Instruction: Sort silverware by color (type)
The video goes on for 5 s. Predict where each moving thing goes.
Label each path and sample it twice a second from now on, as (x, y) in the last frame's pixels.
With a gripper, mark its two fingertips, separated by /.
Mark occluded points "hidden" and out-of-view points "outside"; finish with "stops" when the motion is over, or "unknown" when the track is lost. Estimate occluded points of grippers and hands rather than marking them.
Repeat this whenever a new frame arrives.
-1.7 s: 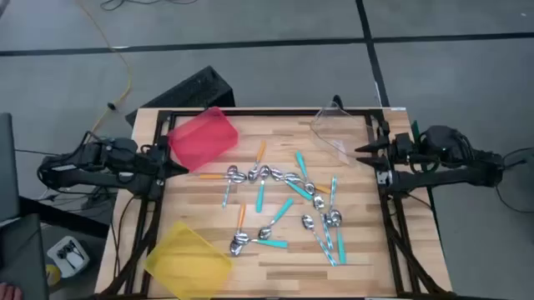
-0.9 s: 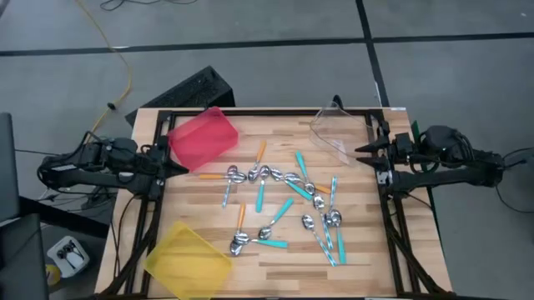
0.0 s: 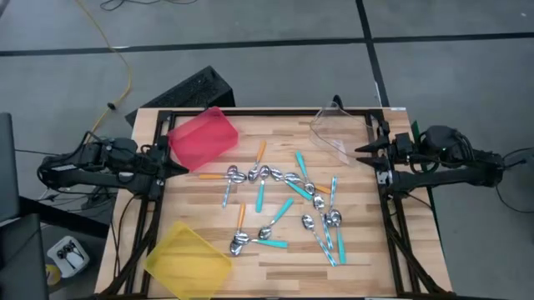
robot's left gripper: (189, 172)/(189, 172) (189, 172)/(189, 172) (189, 171)/(189, 171) (189, 171)/(189, 171) (191, 166)/(191, 166) (191, 165)/(191, 165) (191, 161)/(191, 161) (192, 159)/(192, 159) (191, 151)/(191, 151) (198, 153)/(199, 157) (203, 138)/(203, 147)
robot's right gripper: (354, 160)/(353, 151) (354, 160)/(353, 151) (354, 160)/(353, 151) (354, 160)/(353, 151) (354, 160)/(353, 151) (354, 160)/(353, 151) (354, 160)/(353, 152) (353, 161)/(352, 153) (353, 163)/(352, 155) (352, 158)/(351, 148) (358, 149)/(358, 134)

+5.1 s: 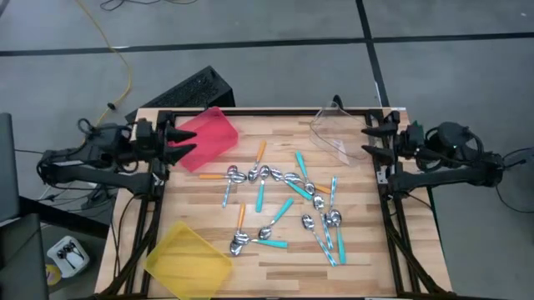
blue-and-white patterned spoon: (331, 201) (331, 201) (331, 201) (331, 201) (331, 201) (331, 201) (331, 201) (331, 201) (338, 204) (335, 182) (341, 133)
teal-handled spoon: (339, 237) (339, 237) (339, 237) (339, 237) (339, 237) (339, 237) (339, 237) (340, 237) (356, 237) stops
robot's left gripper: (199, 135)/(199, 145) (201, 144)/(202, 152) (220, 167)/(220, 176) (226, 181)/(225, 191) (226, 176)/(226, 186) (226, 178)/(226, 188) (226, 178)/(226, 188) (226, 176)/(226, 185) (225, 173)/(226, 182) stops
robot's right gripper: (359, 147)/(359, 132) (343, 140)/(347, 127) (335, 167)/(339, 155) (333, 188)/(340, 181) (337, 187)/(345, 182) (330, 192)/(341, 187) (327, 195)/(338, 192) (333, 197)/(340, 195) (336, 197)/(338, 196) (331, 181)/(333, 180) (334, 126)/(336, 124)

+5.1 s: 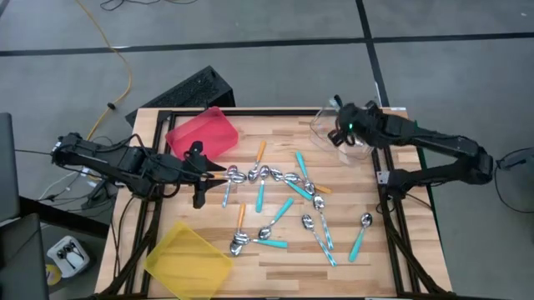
blue-and-white patterned spoon: (342, 122) (345, 125) (345, 130) (341, 138) stops
robot's right gripper: (340, 118)/(342, 117) (342, 117)/(344, 116) (340, 128)/(341, 127) (337, 135)/(339, 133) (337, 123)/(345, 119) (330, 140)/(336, 135) (301, 181)/(304, 172) (292, 191)/(296, 181) (290, 191)/(294, 182) (291, 190)/(295, 181) (292, 184)/(294, 181)

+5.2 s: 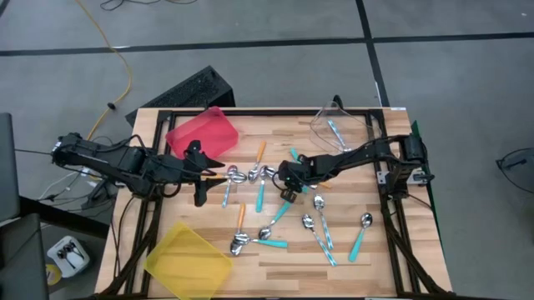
teal-handled spoon: (286, 180) (265, 176) (243, 197) (213, 231) (195, 249) (194, 252) (198, 252) stops
robot's left gripper: (224, 165)/(226, 178) (222, 163)/(224, 175) (219, 154)/(221, 167) (216, 147)/(218, 161) (213, 143)/(215, 157) (213, 144)/(215, 157) (213, 144)/(215, 157) (213, 145)/(215, 158) (210, 148)/(212, 161) (211, 162)/(214, 174) (210, 162)/(213, 173)
robot's right gripper: (286, 182)/(287, 180) (263, 179)/(264, 176) (242, 199)/(242, 196) (213, 234)/(213, 231) (189, 251)/(189, 248) (196, 258)/(197, 255) (197, 261)/(198, 254) (196, 250)/(196, 241) (254, 182)/(255, 173) (293, 146)/(295, 137) (307, 146)/(309, 137)

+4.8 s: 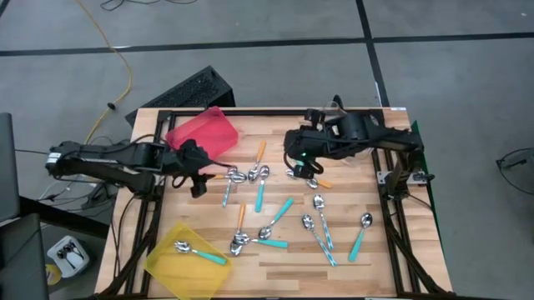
teal-handled spoon: (303, 167) (303, 167) (303, 167) (303, 167) (303, 167) (304, 167) (305, 166) (304, 163) (297, 155) (258, 174) (218, 193)
robot's left gripper: (211, 163)/(213, 174) (216, 159)/(219, 170) (220, 158)/(223, 169) (220, 156)/(224, 167) (220, 156)/(223, 167) (219, 152)/(223, 163) (219, 152)/(223, 163) (219, 152)/(223, 163) (219, 151)/(223, 162) (222, 138)/(225, 149) (218, 124)/(222, 136)
robot's right gripper: (295, 147)/(297, 138) (307, 157)/(310, 150) (299, 169)/(302, 163) (299, 166)/(304, 156) (296, 164)/(304, 155) (297, 167)/(305, 158) (300, 166)/(306, 160) (301, 163)/(304, 162) (291, 152)/(293, 150) (261, 166)/(262, 163) (215, 185)/(216, 182)

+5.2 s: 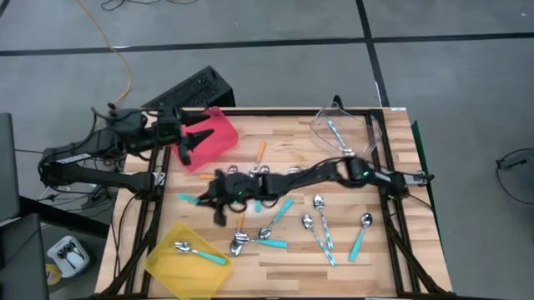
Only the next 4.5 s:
teal-handled spoon: (200, 253) (200, 253) (200, 253) (200, 253) (200, 253) (200, 253) (199, 255) (195, 264) stops
teal-handled spoon: (203, 201) (199, 219) (196, 238) (193, 257) (193, 254) (193, 250) (192, 251) (185, 259) (182, 255) (182, 255)
robot's left gripper: (210, 117)/(214, 129) (207, 117)/(210, 129) (221, 119)/(225, 130) (221, 121)/(225, 131) (220, 120)/(224, 130) (220, 120)/(224, 130) (220, 120)/(224, 131) (219, 123)/(223, 133) (198, 123)/(202, 133) (200, 145)/(206, 153)
robot's right gripper: (197, 202)/(197, 199) (186, 219)/(186, 215) (187, 235)/(186, 231) (186, 261)/(184, 257) (186, 262)/(185, 257) (188, 255)/(187, 251) (189, 254)/(188, 248) (190, 245)/(188, 235) (235, 175)/(236, 166) (283, 161)/(286, 152)

